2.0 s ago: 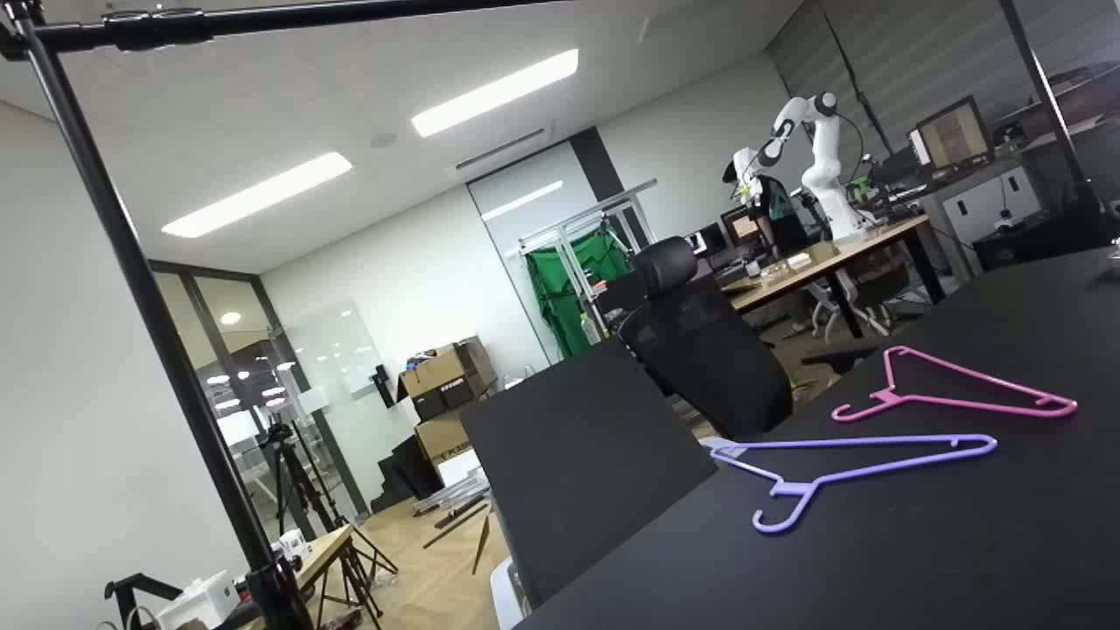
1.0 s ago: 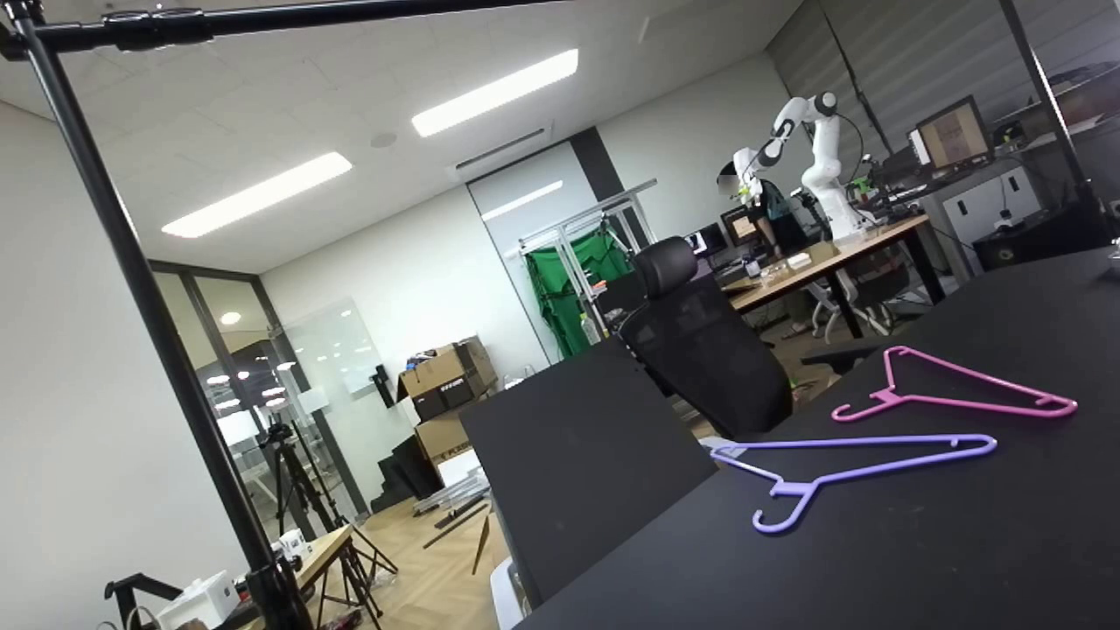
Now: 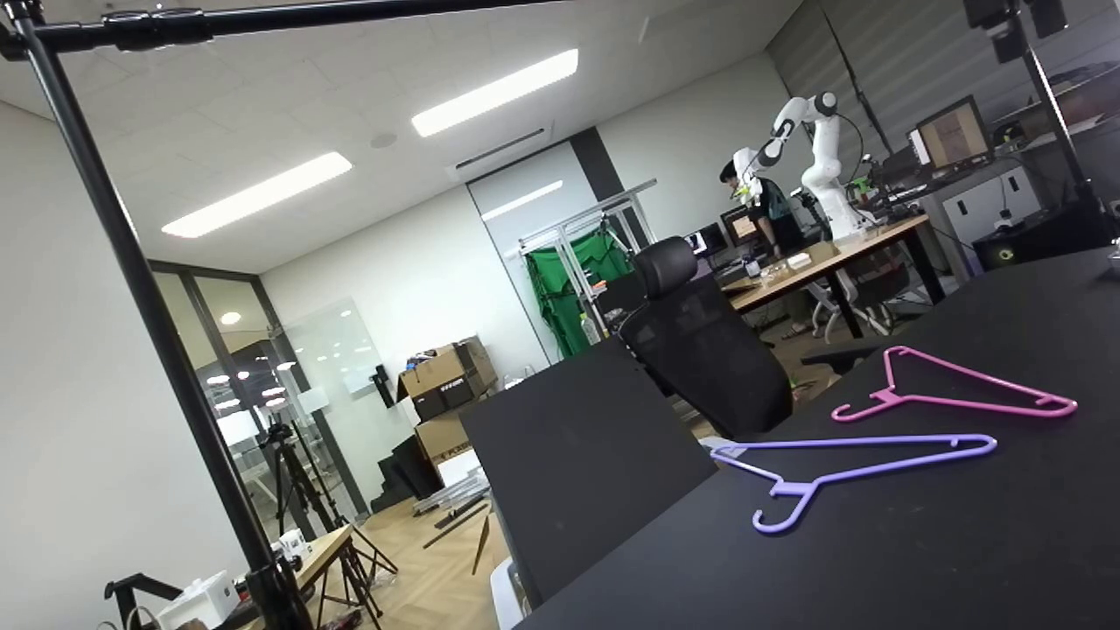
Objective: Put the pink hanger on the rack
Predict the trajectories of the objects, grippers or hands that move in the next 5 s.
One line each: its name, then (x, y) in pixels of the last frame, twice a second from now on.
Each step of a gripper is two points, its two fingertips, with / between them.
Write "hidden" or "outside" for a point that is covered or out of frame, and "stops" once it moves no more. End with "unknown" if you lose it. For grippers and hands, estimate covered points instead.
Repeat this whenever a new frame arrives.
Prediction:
robot gripper: (1010, 59)/(1053, 33) (997, 72)/(1041, 45) (983, 84)/(1029, 57) (964, 109)/(1010, 81) (932, 156)/(979, 132) (908, 233)/(959, 207) (909, 302)/(963, 273) (929, 360)/(986, 330) (947, 399)/(1005, 369) (963, 415)/(999, 394) (973, 409)/(984, 402)

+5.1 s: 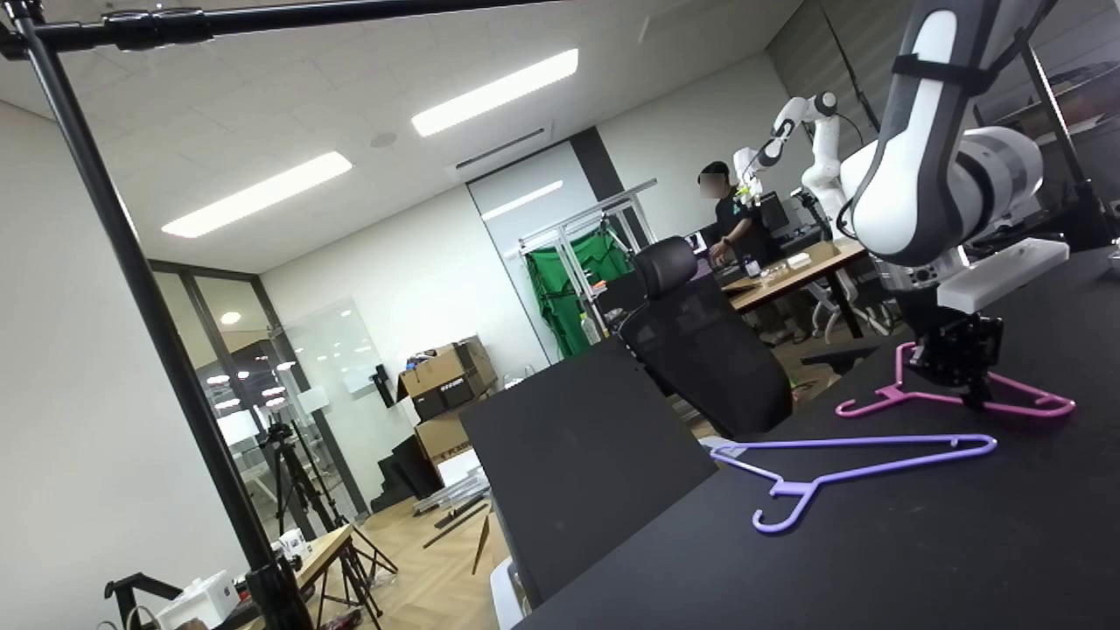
pink hanger: (952, 385) (929, 364) (869, 297) (842, 223) (851, 144) (844, 73) (821, 43) (798, 34) (778, 36) stops
robot gripper: (975, 408)/(982, 403) (948, 375)/(956, 370) (892, 296)/(900, 291) (874, 203)/(883, 197) (896, 101)/(905, 94) (913, 32)/(921, 24) (883, 10)/(892, 4) (842, 5)/(850, 1) (811, 8)/(818, 2) (807, 13)/(814, 6) (803, 12)/(810, 6)

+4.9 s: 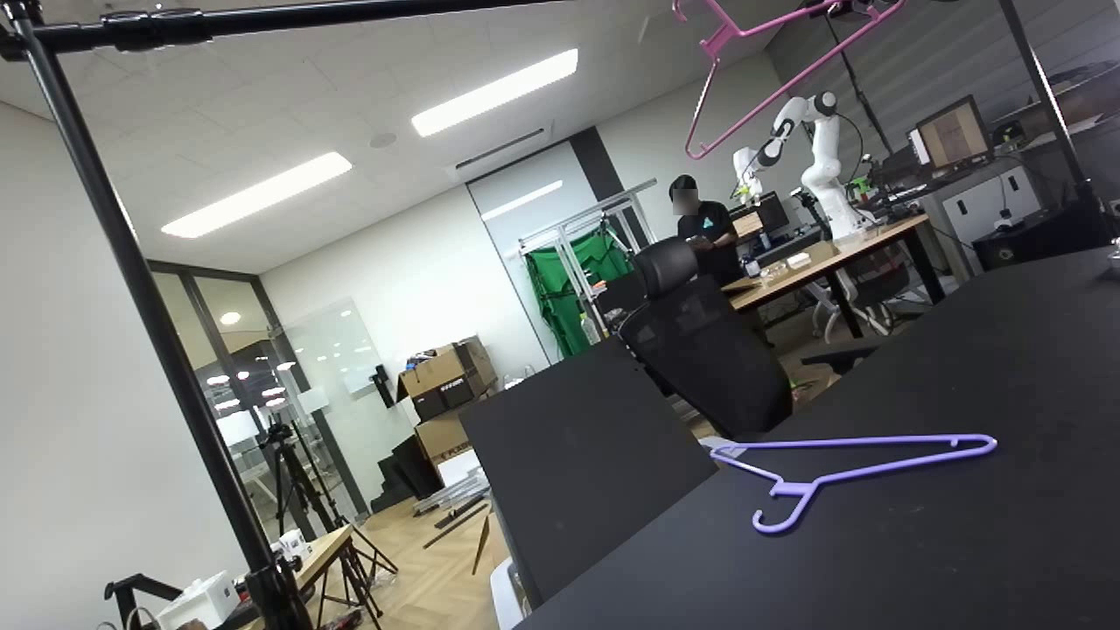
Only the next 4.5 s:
pink hanger: (779, 44) (749, 22) (717, 6) (698, 1) (698, 3) (705, 23) (700, 23) (702, 27) (709, 31) (713, 35)
robot gripper: (807, 14)/(814, 7) (779, 1)/(786, 0) outside outside outside (729, 9)/(734, 2) (723, 11)/(727, 4) (721, 18)/(723, 5) (725, 30)/(728, 0) outside

